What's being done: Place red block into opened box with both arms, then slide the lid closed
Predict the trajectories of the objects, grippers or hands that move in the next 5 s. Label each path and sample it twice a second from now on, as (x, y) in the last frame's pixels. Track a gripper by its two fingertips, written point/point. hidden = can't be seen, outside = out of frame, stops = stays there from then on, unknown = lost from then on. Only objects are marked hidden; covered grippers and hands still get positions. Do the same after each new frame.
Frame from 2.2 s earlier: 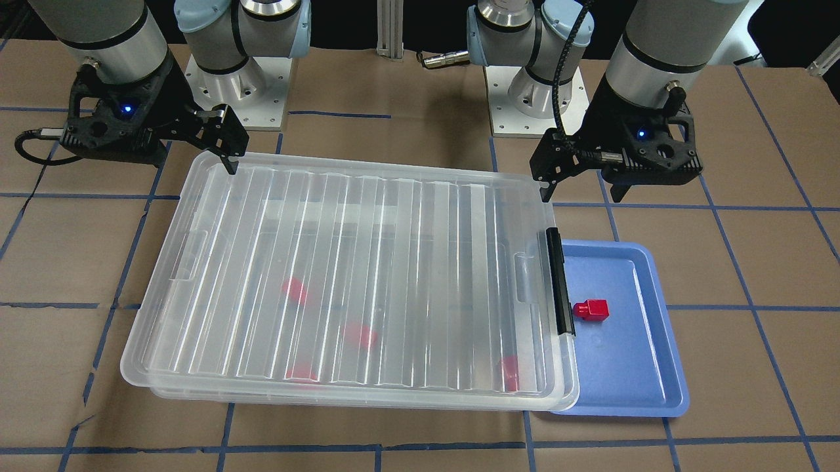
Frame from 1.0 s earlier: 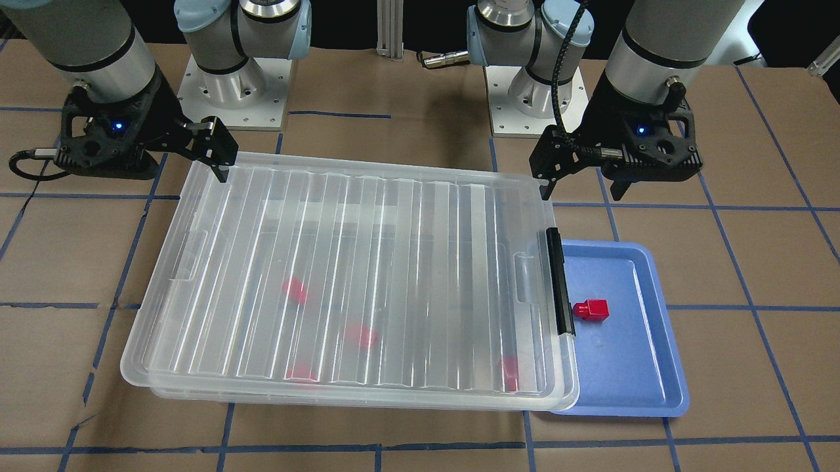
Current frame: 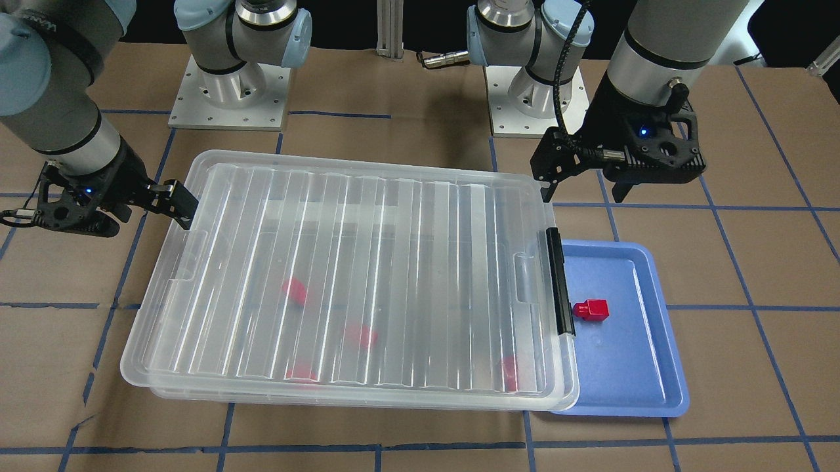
clear ribbed plastic lid: (357, 273) (357, 273) (350, 272) (329, 271) (306, 270) (284, 269) (260, 267) (240, 267) (226, 266) (215, 265) (215, 265)
robot's left gripper: (612, 198)/(547, 198) (611, 198)/(546, 197) (611, 197)/(546, 197) (612, 198)/(547, 197) (612, 198)/(546, 196) (612, 200)/(546, 191) (617, 212)/(555, 188) (630, 227)/(581, 185) (638, 250)/(605, 201) (629, 285)/(605, 238) (611, 309)/(592, 266)
robot's right gripper: (186, 223)/(130, 216) (185, 224)/(130, 216) (179, 224)/(124, 217) (154, 223)/(98, 217) (133, 221)/(77, 216) (115, 219)/(57, 214) (91, 217)/(31, 214) (65, 212)/(4, 210) (46, 208)/outside (37, 203)/outside (28, 199)/outside

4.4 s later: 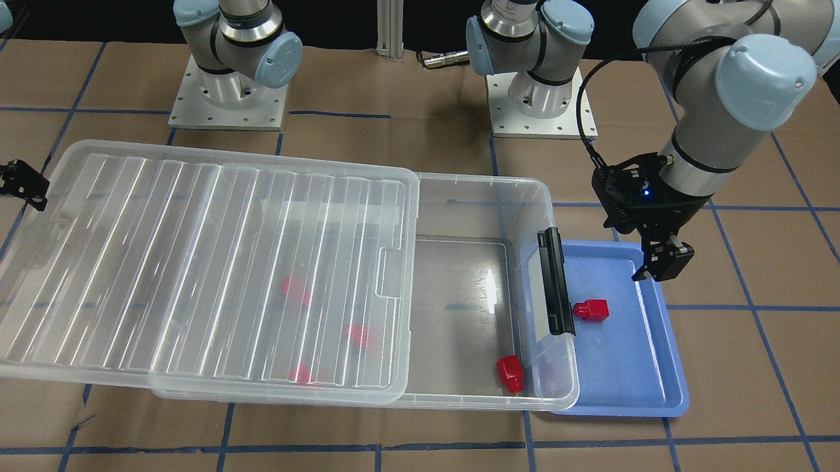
red block: (592, 311) (592, 311) (592, 311) (592, 311) (601, 301) (610, 291) (594, 279) (563, 266) (529, 262) (489, 282) (471, 294)
robot's left gripper: (635, 276)/(609, 227) (614, 302)/(594, 258) (608, 322)/(590, 280) (596, 326)/(582, 285) (594, 322)/(586, 293) (606, 306)/(601, 289) (617, 282)/(609, 264) (586, 265)/(578, 248) (530, 272)/(522, 254) (487, 291)/(482, 273) (470, 309)/(465, 292)
robot's right gripper: (40, 205)/outside (25, 200)/outside (57, 189)/outside (144, 175)/(73, 163) (197, 171)/(127, 161) (211, 169)/(143, 162) (218, 167)/(150, 160) (224, 166)/(156, 160) stops

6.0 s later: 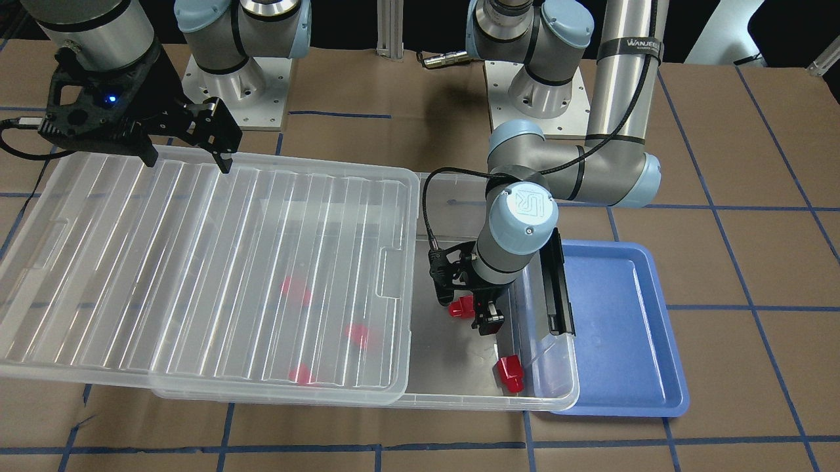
clear ribbed plastic lid: (215, 265) (215, 265) (215, 265) (215, 265) (215, 265) (215, 265) (215, 265) (217, 265) (219, 266) (234, 268) (250, 271)
robot's left gripper: (476, 322)/(465, 281) (490, 296)/(477, 249) (508, 243)/(493, 192) (528, 219)/(498, 171) (566, 207)/(505, 181) (585, 190)/(520, 188) stops
robot's right gripper: (226, 168)/(157, 162) (220, 169)/(152, 163) (151, 178)/(81, 174) (64, 183)/outside (12, 193)/outside outside (11, 207)/outside (26, 208)/outside (35, 211)/outside (47, 215)/outside (64, 219)/(8, 214)

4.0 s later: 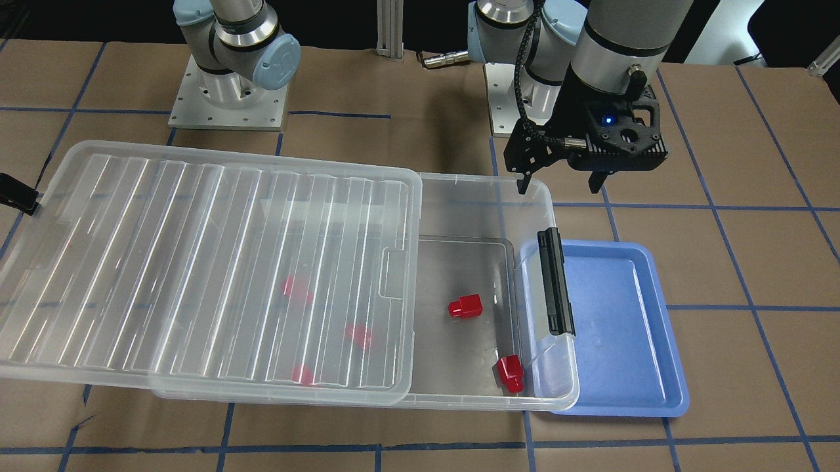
clear ribbed plastic lid: (219, 266) (235, 268) (250, 271) (267, 271) (284, 271) (301, 271) (314, 272) (324, 273) (328, 273) stops
robot's right gripper: (35, 211)/outside (48, 216)/outside (64, 219)/(9, 214) (84, 220)/(28, 216) (103, 213)/(48, 208) (118, 208)/(63, 205) (133, 209)/(79, 206) (140, 209)/(86, 205) (150, 210)/(97, 207) (163, 211)/(110, 209) (183, 213)/(132, 214)

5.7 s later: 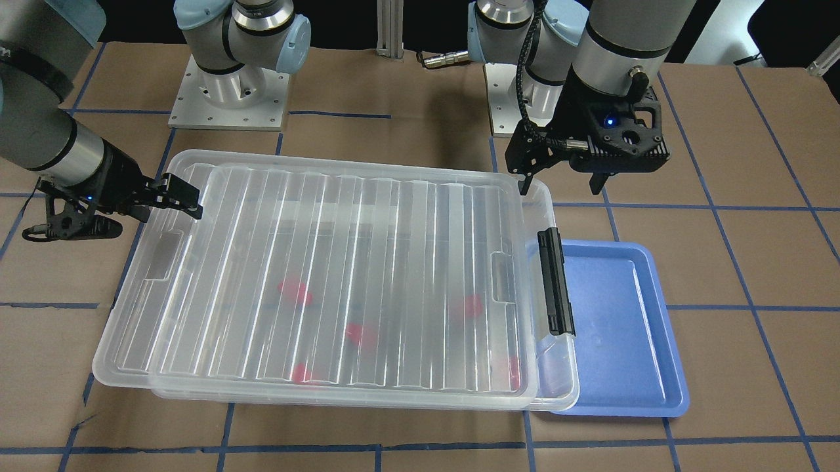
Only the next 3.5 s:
clear ribbed plastic lid: (332, 273) (352, 273) (355, 273) stops
robot's right gripper: (210, 213)/(162, 216) (226, 212)/(178, 216) (233, 211)/(185, 217) (220, 214)/(169, 219) (175, 207)/(115, 207) (191, 200)/(127, 193) (211, 198)/(144, 188) (220, 198)/(152, 188)

